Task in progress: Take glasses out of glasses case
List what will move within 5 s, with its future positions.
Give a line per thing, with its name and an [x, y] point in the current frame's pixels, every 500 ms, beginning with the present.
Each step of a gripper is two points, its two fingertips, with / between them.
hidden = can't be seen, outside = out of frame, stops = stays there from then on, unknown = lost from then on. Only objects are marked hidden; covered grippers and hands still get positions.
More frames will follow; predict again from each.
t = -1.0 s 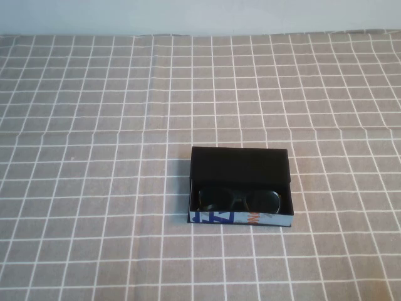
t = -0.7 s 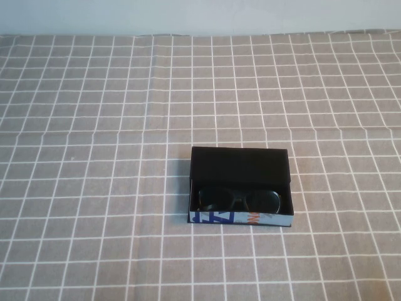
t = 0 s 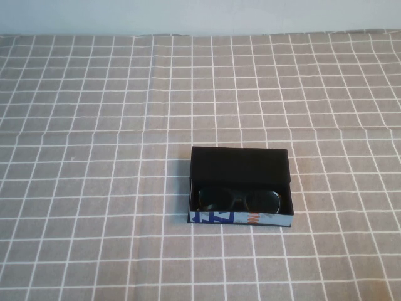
black-framed glasses: [239, 201] [239, 201] [239, 201] [239, 201] [239, 201] [239, 201] [241, 208] [241, 208] [241, 208] [242, 206] [255, 186]
robot's right gripper: outside outside outside outside outside [328, 109]/[328, 109] [266, 162]/[266, 162] [240, 203]/[243, 186] [238, 208]/[240, 191] [236, 210]/[238, 197] [246, 194]/[246, 193]

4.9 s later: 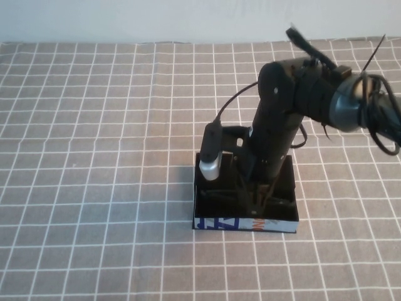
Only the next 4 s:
black-framed glasses: [247, 202] [299, 145] [378, 178] [368, 214] [361, 222] stops
robot's right gripper: [243, 205]/[243, 204] [288, 127]/[289, 127] [397, 184]/[399, 184] [369, 210]/[370, 210] [355, 213]/[371, 214] [391, 143]/[392, 143] outside outside outside

